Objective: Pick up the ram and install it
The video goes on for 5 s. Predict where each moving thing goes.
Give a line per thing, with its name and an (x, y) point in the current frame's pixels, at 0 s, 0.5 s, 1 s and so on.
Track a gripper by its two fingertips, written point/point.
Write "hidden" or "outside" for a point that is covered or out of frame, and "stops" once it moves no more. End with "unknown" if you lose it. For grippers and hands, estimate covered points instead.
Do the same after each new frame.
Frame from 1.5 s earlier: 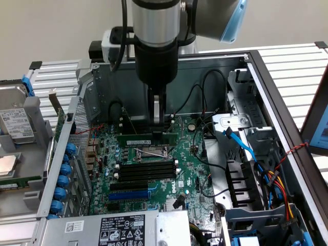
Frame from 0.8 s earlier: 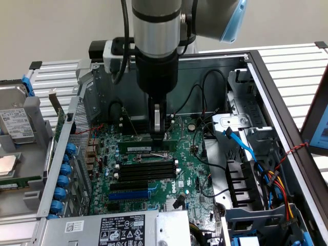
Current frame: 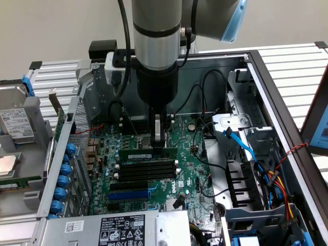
green RAM stick: (148, 154) (148, 157) (147, 160) (147, 163) (147, 165) (146, 165) stops
black robot gripper: (158, 154)/(157, 151) (158, 157)/(157, 154) (157, 160)/(157, 157) (157, 163)/(156, 160) (156, 164)/(156, 161) (156, 165)/(156, 162) stops

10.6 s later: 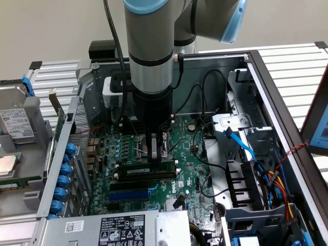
black robot gripper: (155, 168)/(154, 166) (155, 168)/(154, 166) (155, 168)/(154, 166) (155, 168)/(154, 166) (155, 169)/(154, 165) (155, 171)/(154, 163) (155, 173)/(154, 161) (155, 175)/(154, 159) stops

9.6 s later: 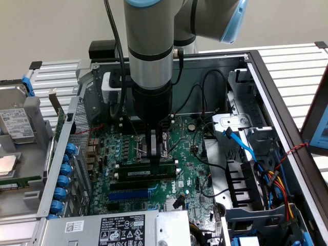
black robot gripper: (155, 172)/(154, 156) (155, 169)/(154, 160) (154, 167)/(154, 162) (154, 166)/(153, 163) (153, 166)/(153, 164) (153, 167)/(153, 165) (153, 167)/(153, 165) (153, 168)/(152, 165) (152, 167)/(151, 165) stops

